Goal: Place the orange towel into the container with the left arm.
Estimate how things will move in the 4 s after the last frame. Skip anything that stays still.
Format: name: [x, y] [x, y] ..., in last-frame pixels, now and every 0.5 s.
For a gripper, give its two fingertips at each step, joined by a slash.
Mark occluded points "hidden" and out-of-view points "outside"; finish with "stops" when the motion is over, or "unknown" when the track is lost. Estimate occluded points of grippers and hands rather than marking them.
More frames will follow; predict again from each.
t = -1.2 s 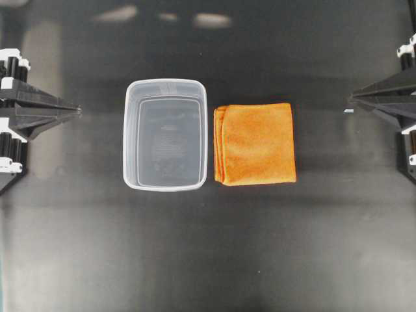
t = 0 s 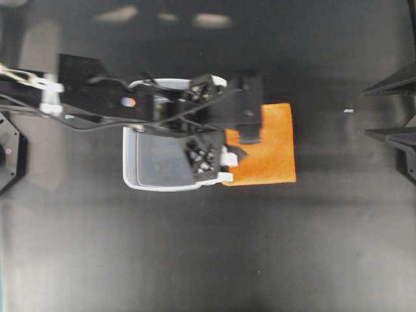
orange towel: [255, 144] [255, 144] [256, 147] [254, 142] [201, 128] [168, 126] [169, 129] [168, 134] [168, 138]
robot's left gripper: [243, 126]/[246, 155] [254, 131]/[258, 171] [250, 146]/[252, 170] [263, 143]/[264, 150] [172, 116]/[173, 123] [157, 121]/[158, 128] [160, 120]/[161, 128] [163, 107]/[166, 146] [118, 98]/[116, 144]
robot's right gripper: [369, 137]/[364, 89] [373, 135]/[368, 86] [376, 133]/[370, 83] [378, 132]/[372, 82] [380, 131]/[374, 81] [380, 131]/[374, 81] [380, 131]/[374, 81] [380, 131]/[374, 81] [377, 133]/[371, 85]

